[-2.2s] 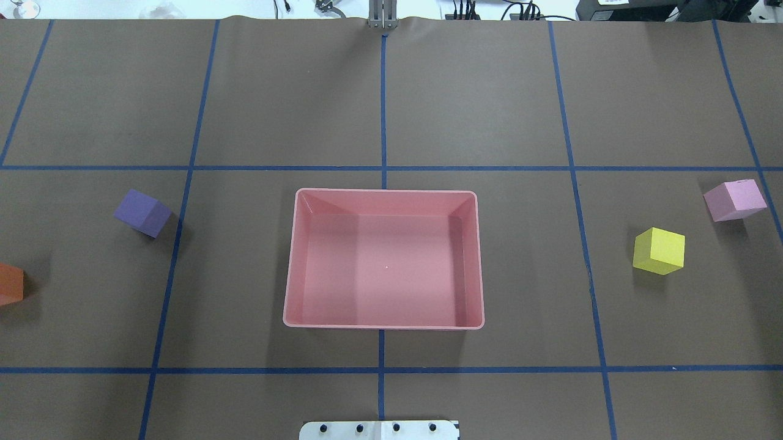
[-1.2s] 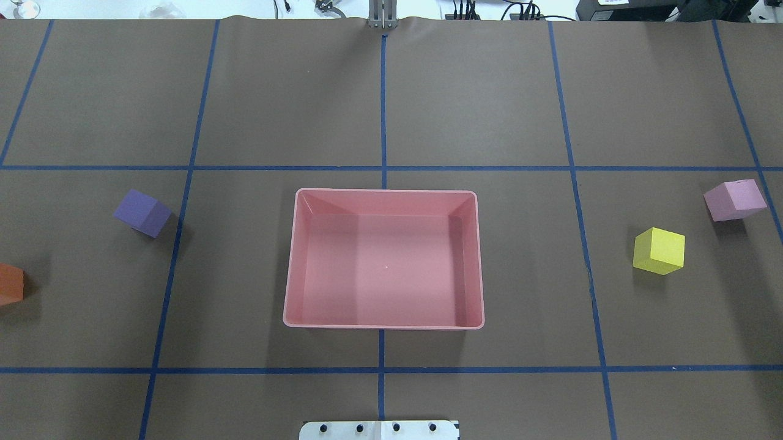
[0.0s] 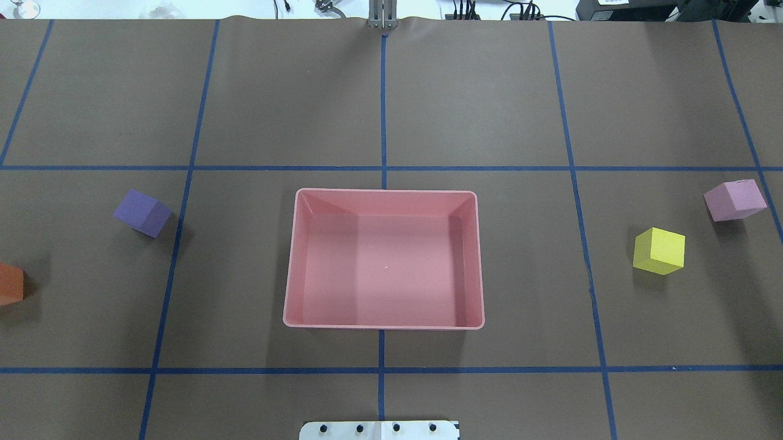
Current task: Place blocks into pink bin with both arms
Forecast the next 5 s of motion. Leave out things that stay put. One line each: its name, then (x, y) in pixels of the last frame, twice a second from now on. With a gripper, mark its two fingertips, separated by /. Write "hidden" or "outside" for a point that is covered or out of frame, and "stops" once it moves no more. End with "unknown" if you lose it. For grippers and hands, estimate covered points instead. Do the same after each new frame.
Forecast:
purple block: (143, 213) (143, 213) (143, 213) (143, 213) (150, 213) (177, 203) (226, 189) (289, 222) (352, 254) (368, 263) (368, 263)
robot's left gripper: outside outside/(28, 210) (80, 205)/(120, 221) (114, 206)/(152, 222) (131, 210)/(165, 225) (156, 204)/(179, 214) (224, 181)/(253, 186) (315, 216)/(346, 219) (296, 215)/(346, 227) (226, 204)/(273, 225) (218, 202)/(265, 224)
robot's right gripper: outside outside outside outside outside outside outside outside (760, 189)/outside (710, 222)/(742, 199) (673, 228)/(715, 229)

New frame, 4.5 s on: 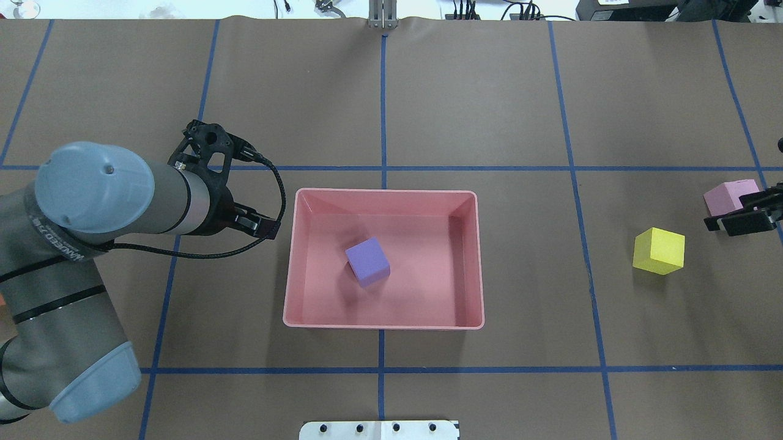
yellow block: (658, 251) (658, 251) (658, 251) (658, 251) (658, 251) (660, 250) (639, 228) (577, 204) (500, 182) (465, 243) (443, 282)
robot's left gripper: (224, 204)/(271, 225) (218, 202)/(265, 224) (219, 202)/(266, 223) (220, 202)/(267, 223) (220, 203)/(267, 224) (218, 204)/(265, 225) (205, 196)/(250, 220) (116, 173)/(157, 203) (19, 199)/(59, 227) outside outside
robot's right gripper: (707, 224)/(740, 203) (669, 228)/(712, 231) (650, 238)/(695, 246) (647, 242)/(691, 252) (639, 248)/(684, 257) (641, 257)/(679, 261) (635, 241)/(664, 241) (560, 203)/(586, 204) (486, 193)/(516, 193) (417, 228)/(452, 229) (413, 220)/(470, 221)

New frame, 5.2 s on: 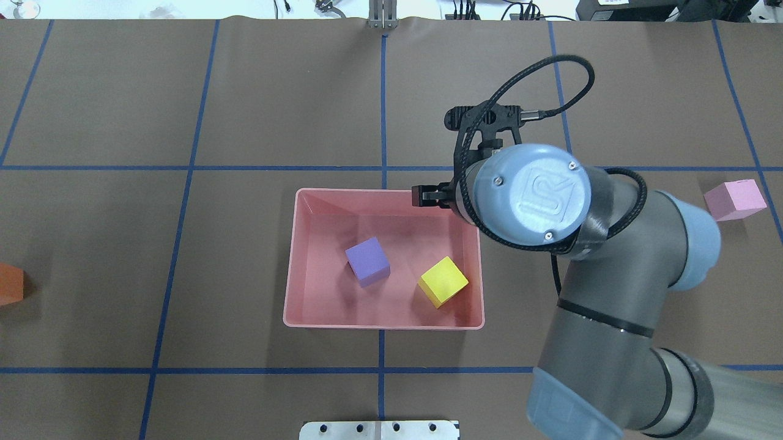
orange block: (4, 285) (4, 285) (4, 285) (4, 285) (8, 282) (35, 262) (63, 241) (148, 228) (262, 219) (357, 222) (354, 227)
robot's left gripper: outside outside outside outside/(3, 284) outside/(12, 290) outside/(15, 286) (36, 253)/(66, 255) (115, 203)/(149, 203) (245, 209)/(280, 207) (322, 221)/(368, 220) (323, 223)/(377, 222)
robot's right gripper: (433, 197)/(490, 195) (494, 161)/(550, 151) (571, 142)/(623, 124) (610, 137)/(660, 117) (627, 140)/(677, 119) (656, 132)/(704, 109) (708, 138)/(754, 114) (740, 162)/(782, 142) (752, 173)/outside (744, 164)/outside (733, 173)/(774, 167)

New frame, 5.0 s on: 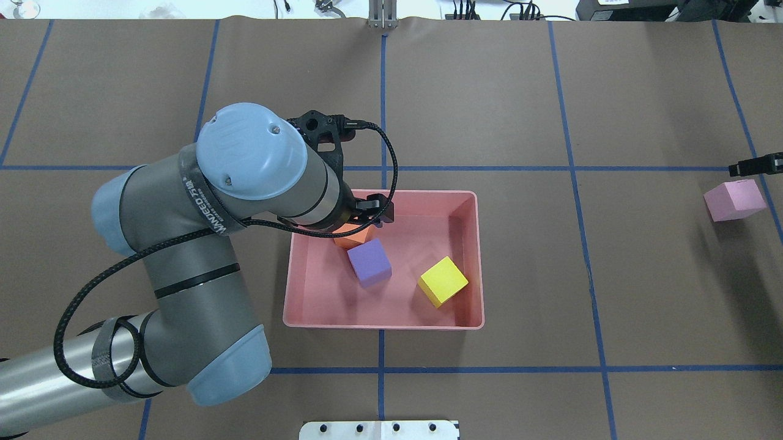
pink block: (734, 200) (734, 200) (734, 200) (730, 199) (708, 188) (677, 169) (623, 156) (534, 181) (462, 210) (430, 233) (410, 247)
robot's left gripper: (323, 223)/(377, 222) (323, 224)/(377, 222) (323, 224)/(377, 222) (319, 220)/(372, 219) (243, 191)/(295, 202) (119, 169)/(169, 190) outside outside outside outside outside
robot's right gripper: (733, 171)/(774, 165) (731, 190)/(772, 185) (726, 203)/(767, 197) (716, 206)/(751, 200) (699, 195)/(724, 189) (670, 175)/(697, 171) (610, 154)/(639, 156) (512, 181)/(545, 186) (434, 206)/(469, 211) (434, 190)/(486, 195) (498, 142)/(551, 137)

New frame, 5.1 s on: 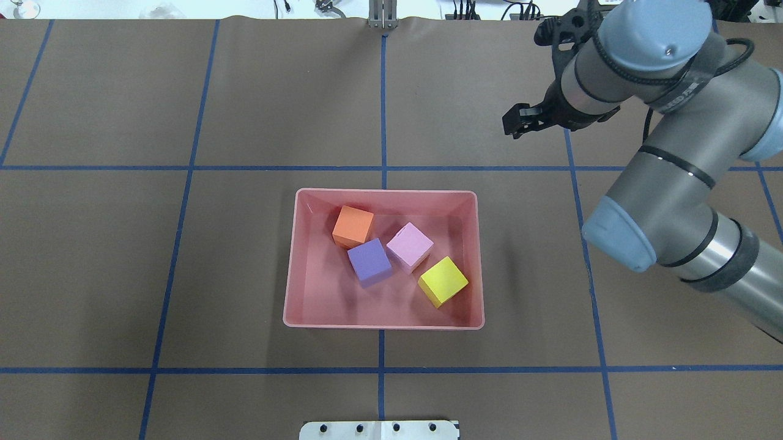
robot's right gripper: (516, 134)/(569, 127) (622, 106)/(671, 90) (752, 111)/outside outside outside outside outside outside outside stops

